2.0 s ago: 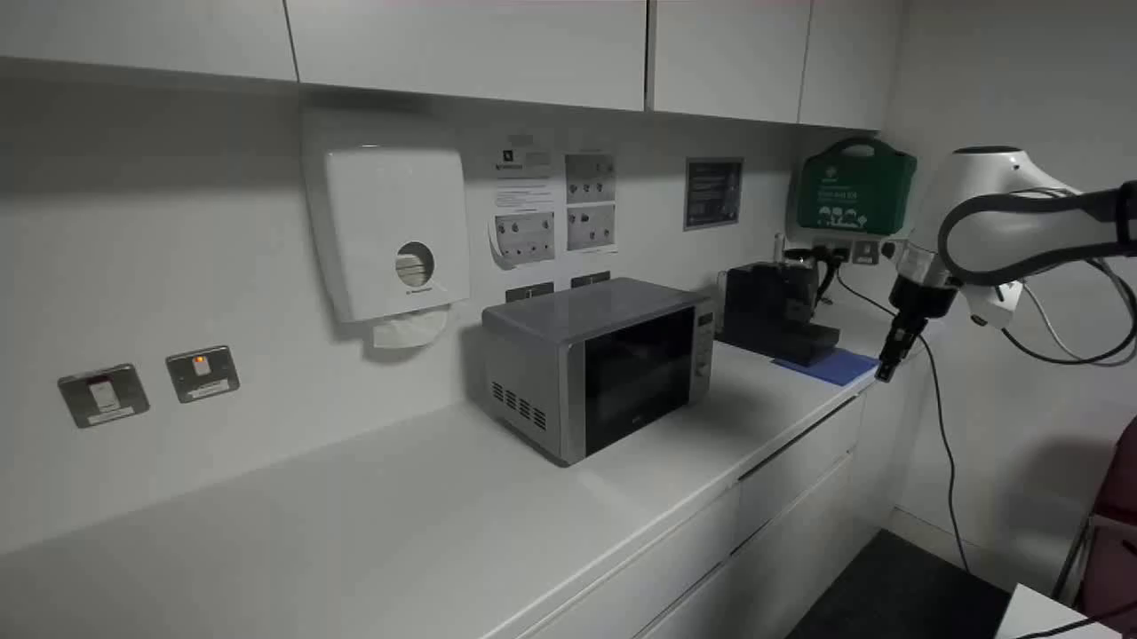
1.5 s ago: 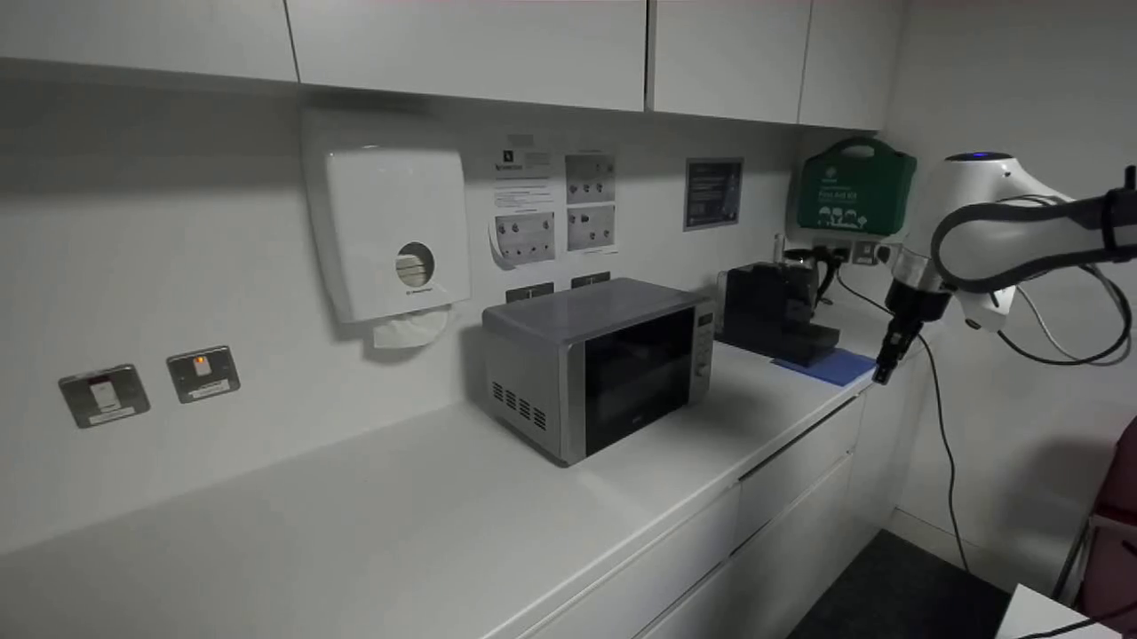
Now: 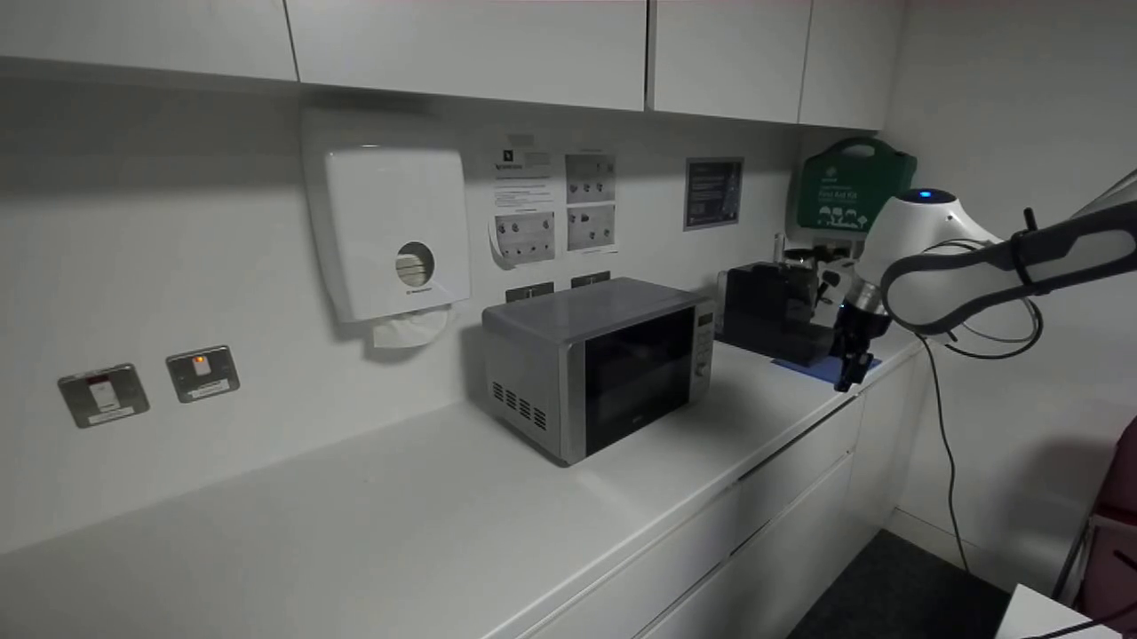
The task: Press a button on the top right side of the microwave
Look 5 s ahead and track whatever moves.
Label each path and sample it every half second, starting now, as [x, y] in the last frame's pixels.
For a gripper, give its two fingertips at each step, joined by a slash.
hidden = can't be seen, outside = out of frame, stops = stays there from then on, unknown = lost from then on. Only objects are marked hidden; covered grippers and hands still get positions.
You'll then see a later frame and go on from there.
gripper: [833, 356]/[839, 388] [832, 358]/[838, 391] [792, 360]/[792, 394] [748, 342]/[746, 379] [757, 344]/[770, 383] [764, 325]/[783, 363] [762, 310]/[778, 349] [762, 310]/[778, 349] [759, 315]/[780, 352] [772, 312]/[781, 327] [779, 301]/[779, 301]

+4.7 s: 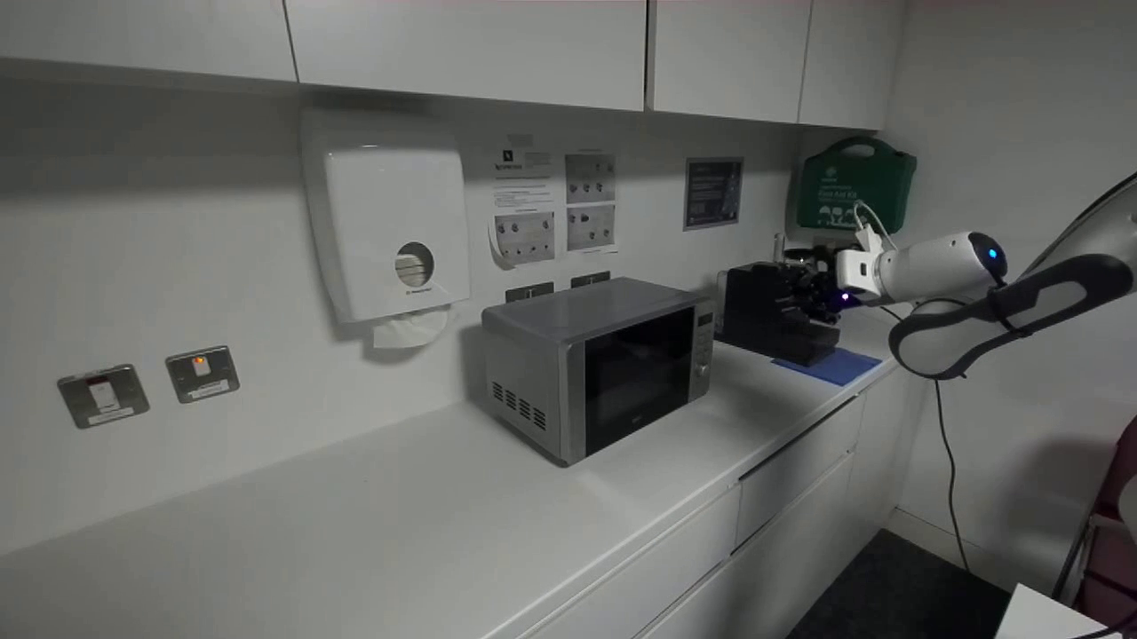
gripper: [778, 300]/[782, 307] [773, 307]/[773, 307] [735, 315]/[735, 315] [713, 323]/[713, 323] [707, 335]/[707, 335] [702, 340]/[702, 340] [702, 340]/[702, 340] [703, 341]/[705, 345] [704, 337]/[716, 359] [704, 329]/[721, 362] [706, 322]/[730, 358]

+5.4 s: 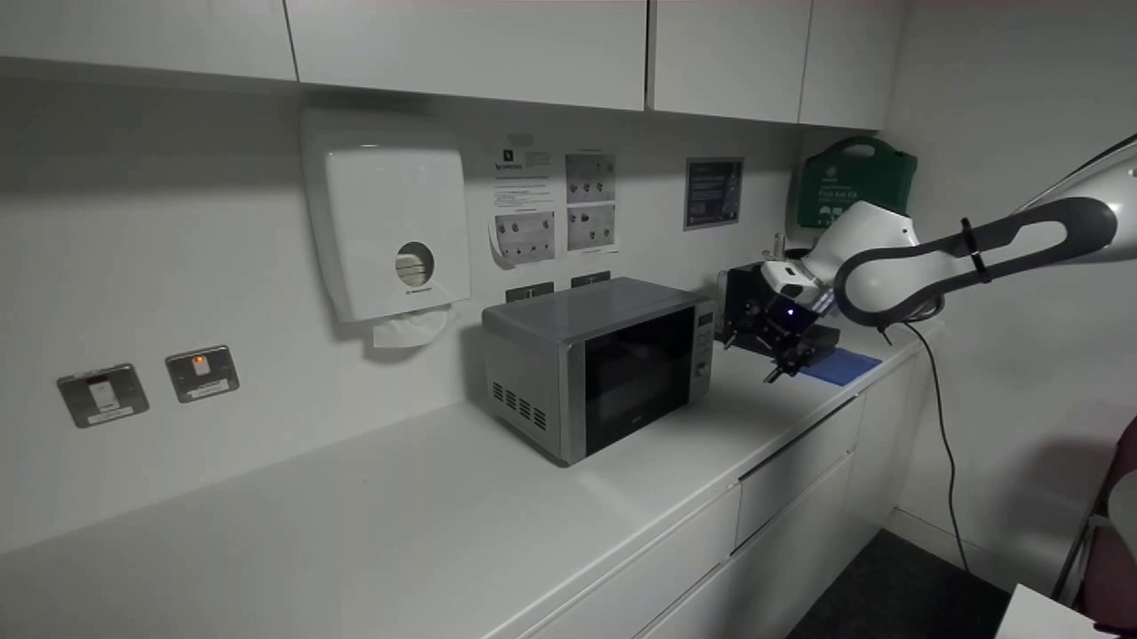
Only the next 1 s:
gripper: [727, 349]/[763, 380] [748, 370]/[791, 396] [748, 371]/[791, 397]

